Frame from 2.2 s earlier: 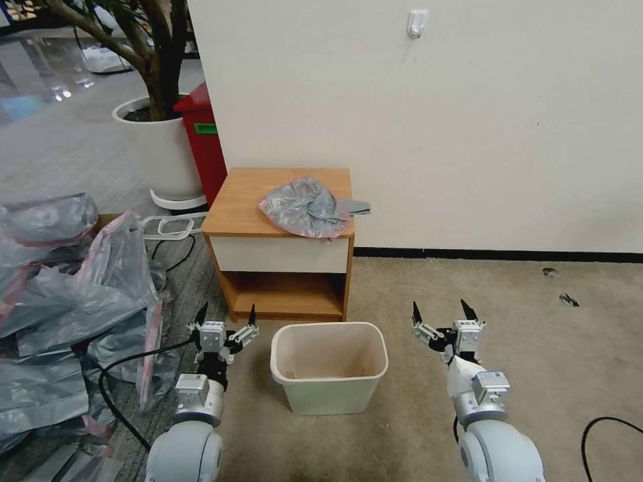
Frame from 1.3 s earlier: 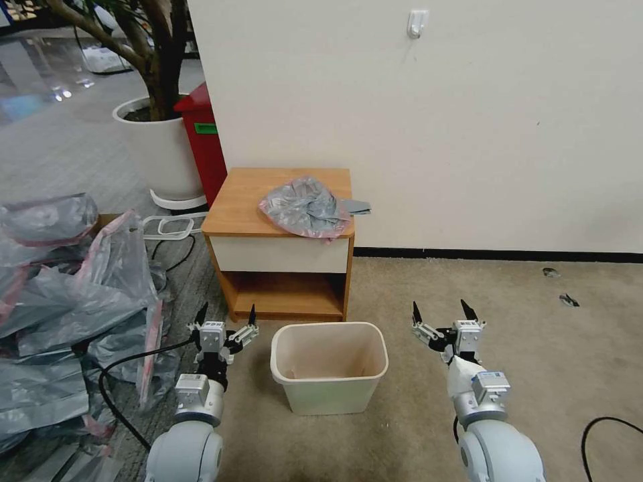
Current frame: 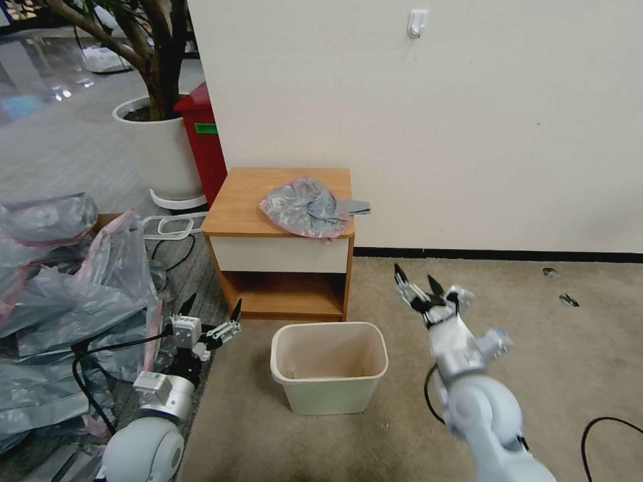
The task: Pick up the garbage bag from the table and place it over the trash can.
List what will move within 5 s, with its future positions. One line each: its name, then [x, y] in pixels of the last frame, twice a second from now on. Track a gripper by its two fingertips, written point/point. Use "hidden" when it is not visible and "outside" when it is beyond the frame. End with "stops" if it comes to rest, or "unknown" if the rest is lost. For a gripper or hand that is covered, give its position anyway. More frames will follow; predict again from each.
gray garbage bag with pink rim: [308, 207] [308, 207] [308, 207] [308, 207] [308, 207] [304, 216] [289, 274] [282, 338] [284, 357] [287, 356] [291, 354]
robot's left gripper: [197, 294]/[241, 299] [190, 300]/[236, 305] [191, 306]/[237, 311] [191, 308]/[237, 312] [192, 309]/[238, 313] [193, 309]/[238, 313] [184, 305]/[230, 307] [171, 300]/[218, 298] [180, 302]/[227, 302] [191, 305]/[237, 306] [228, 308]/[269, 317]
robot's right gripper: [430, 278]/[398, 267] [381, 234]/[363, 214] [371, 218]/[356, 197] [360, 211]/[349, 196] [356, 203]/[354, 200] [355, 201]/[355, 201] [342, 253]/[342, 253] [337, 338]/[337, 338] [339, 339]/[337, 338] [350, 345]/[330, 336] [385, 337]/[347, 320]

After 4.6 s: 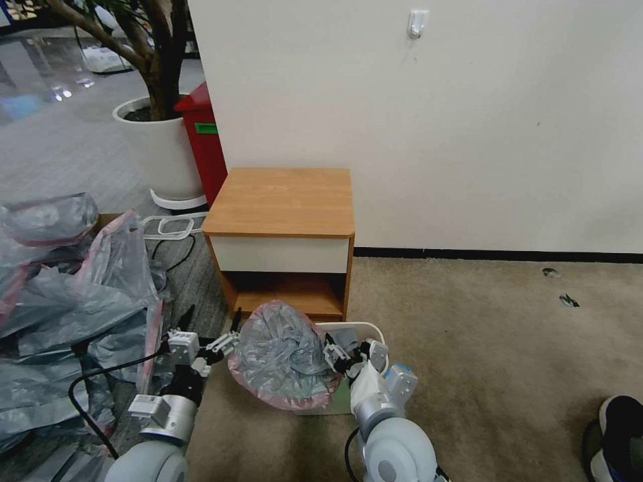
gray garbage bag with pink rim: [287, 355] [292, 354] [296, 354] [298, 355] [298, 355] [298, 355] [298, 355] [291, 347] [286, 339] stops
cream plastic trash can: [330, 368] [330, 368] [330, 368] [330, 368] [329, 370] [328, 374] [327, 377] [319, 362] [317, 352] [320, 354] [320, 357]
robot's left gripper: [195, 306]/[240, 308] [230, 308]/[271, 317] [268, 318]/[303, 322] [262, 336]/[299, 335] [260, 343]/[293, 343] [268, 343]/[296, 344] [279, 349]/[288, 349] [275, 346]/[277, 346] [267, 322]/[269, 323] stops
robot's right gripper: [353, 346]/[328, 336] [397, 322]/[357, 308] [413, 303]/[369, 290] [426, 304]/[382, 290] [433, 310]/[390, 296] [442, 311]/[398, 296] [445, 313]/[400, 297] [426, 307]/[382, 296] [340, 330]/[301, 340] [335, 334]/[298, 342] [322, 334]/[293, 340]

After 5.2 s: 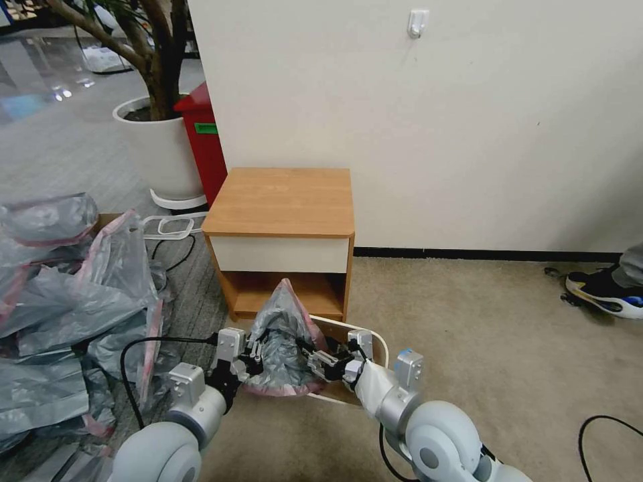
gray garbage bag with pink rim: [285, 342] [286, 343] [286, 344] [296, 339] [310, 331] [311, 326] [306, 320] stops
cream plastic trash can: [320, 357] [319, 357] [317, 356] [315, 352] [312, 346] [312, 336] [304, 327] [300, 323] stops
robot's left gripper: [269, 324]/[270, 325] [267, 321]/[269, 321] [266, 322]/[267, 322] [265, 323]/[267, 324] [259, 310]/[260, 310] [260, 302]/[261, 302] [252, 304]/[254, 304] [244, 308]/[246, 308] [248, 307]/[250, 307] stops
robot's right gripper: [320, 337]/[298, 342] [312, 340]/[309, 340] [309, 337]/[309, 337] [336, 300]/[336, 300] [373, 296]/[373, 296] [389, 300]/[380, 302] [410, 300]/[382, 307] [417, 293]/[380, 293] [370, 313]/[339, 300] [348, 342]/[312, 333] [343, 340]/[308, 332]

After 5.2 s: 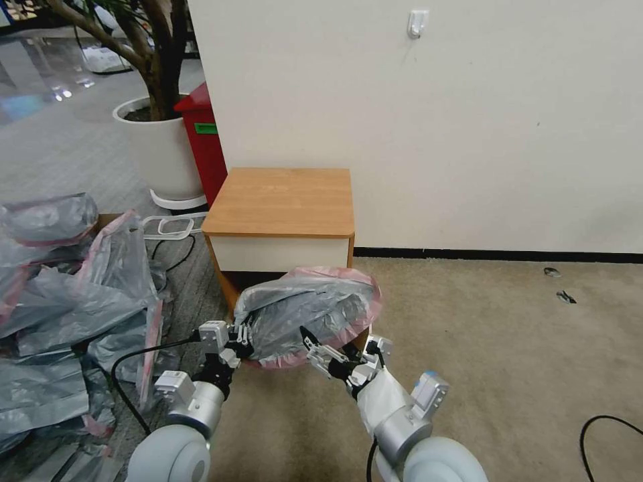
gray garbage bag with pink rim: [306, 316] [305, 315] [302, 314] [300, 314] [297, 312] [293, 310] [289, 307] [294, 310] [287, 311] [288, 318] [294, 322]
cream plastic trash can: [303, 321] [302, 320] [299, 318] [298, 317] [294, 314] [289, 309] [284, 304] [290, 303] [283, 304] [285, 311] [289, 315]
robot's left gripper: [252, 304]/[254, 304] [253, 304]/[254, 304] [248, 303]/[249, 303] [248, 306]/[250, 305] [243, 304]/[245, 303] [239, 302]/[240, 302] [235, 298]/[236, 297] [243, 302]/[245, 301] [235, 302]/[236, 301] [238, 305]/[239, 304] [241, 305]/[243, 305]
robot's right gripper: [338, 338]/[303, 329] [330, 326]/[299, 317] [321, 319]/[307, 315] [310, 315]/[309, 315] [308, 319]/[308, 319] [312, 324]/[312, 324] [325, 339]/[325, 339] [334, 344]/[334, 344] [353, 338]/[339, 343] [397, 292]/[354, 312] [381, 287]/[338, 309]

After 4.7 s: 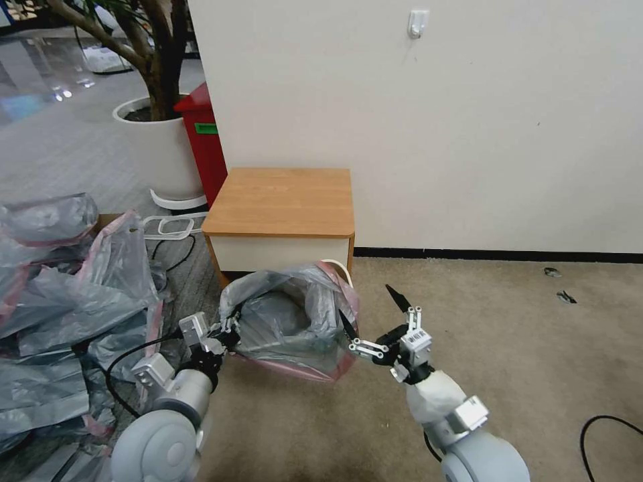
gray garbage bag with pink rim: [291, 320] [295, 322] [296, 324] [302, 322] [312, 317] [321, 311] [313, 308] [305, 304] [299, 311] [296, 335] [303, 345]
cream plastic trash can: [287, 313] [290, 315] [291, 317] [298, 317] [309, 314] [320, 311] [312, 308] [304, 304] [298, 311] [296, 336] [303, 346]
robot's left gripper: [239, 304]/[240, 303] [243, 305]/[244, 305] [242, 308]/[243, 307] [244, 310]/[245, 310] [257, 304]/[259, 303] [268, 300]/[269, 299] [272, 300]/[274, 298] [255, 300]/[257, 299] [246, 303]/[247, 303] [243, 314]/[245, 314] [253, 316]/[255, 316]
robot's right gripper: [386, 288]/[341, 312] [377, 287]/[342, 305] [360, 293]/[354, 296] [360, 288]/[360, 288] [383, 275]/[383, 275] [385, 283]/[384, 283] [384, 285]/[384, 285] [393, 275]/[374, 282] [430, 258]/[386, 271] [358, 265]/[327, 291] [329, 318]/[326, 322]

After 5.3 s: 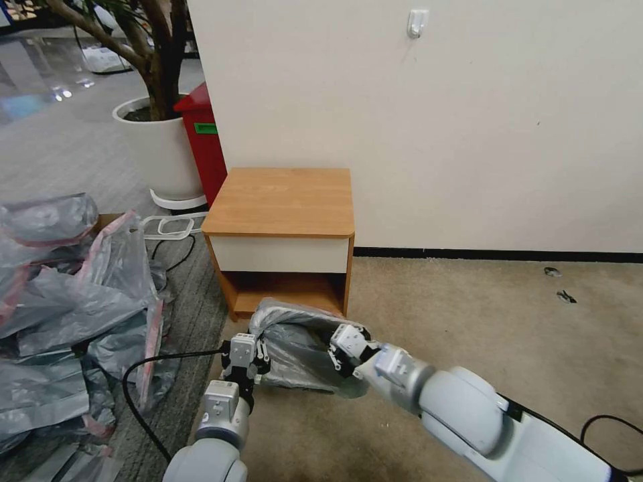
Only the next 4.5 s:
gray garbage bag with pink rim: [308, 348] [324, 354] [328, 356] [325, 364] [328, 384] [333, 399] stops
cream plastic trash can: [308, 349] [324, 355] [328, 357] [325, 365] [329, 385] [333, 400] stops
robot's left gripper: [260, 320]/[262, 320] [268, 322]/[270, 322] [285, 330]/[287, 330] [263, 332]/[265, 332] [278, 362]/[279, 361] [283, 376]/[285, 375] [278, 373]/[294, 371] [257, 351]/[293, 346] [192, 322]/[238, 323] unknown
robot's right gripper: [319, 332]/[319, 332] [310, 344]/[310, 344] [300, 349]/[300, 349] [320, 333]/[320, 334] [373, 279]/[355, 287] [379, 284]/[337, 302] [375, 288]/[331, 308] [390, 289]/[346, 304] [449, 313]/[399, 317] unknown

